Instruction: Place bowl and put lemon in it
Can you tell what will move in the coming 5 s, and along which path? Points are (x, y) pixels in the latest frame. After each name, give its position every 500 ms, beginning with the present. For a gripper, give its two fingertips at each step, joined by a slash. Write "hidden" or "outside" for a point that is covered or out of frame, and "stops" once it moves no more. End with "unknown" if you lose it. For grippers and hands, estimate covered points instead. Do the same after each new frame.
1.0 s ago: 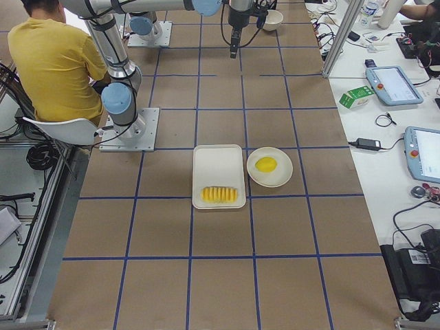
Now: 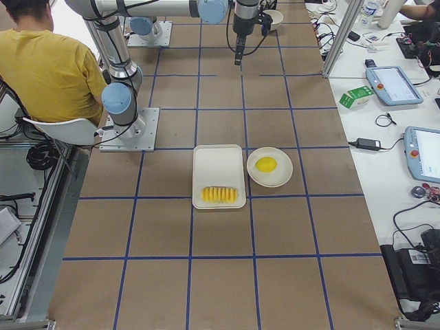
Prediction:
yellow lemon: (266, 164) (266, 164) (266, 164) (266, 164) (266, 164) (266, 164) (265, 163) (263, 161) (257, 130) (249, 92) (246, 72)
right gripper: (237, 65)/(238, 60) (248, 89)/(249, 84) (259, 118)/(259, 112) (270, 147)/(270, 140) (274, 161)/(273, 153) (274, 168)/(273, 160) (273, 170)/(272, 162) (271, 166)/(271, 159) (264, 135)/(264, 128) (256, 98)/(256, 91) (252, 77)/(252, 70)

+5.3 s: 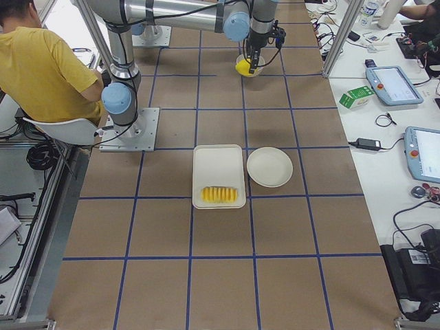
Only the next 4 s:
right gripper: (252, 73)/(252, 66) (254, 65)/(254, 58) (254, 64)/(254, 58) (253, 67)/(253, 61) (253, 69)/(253, 64) (252, 72)/(252, 67) (247, 70)/(248, 65) (241, 66)/(241, 62) (236, 63)/(236, 59)

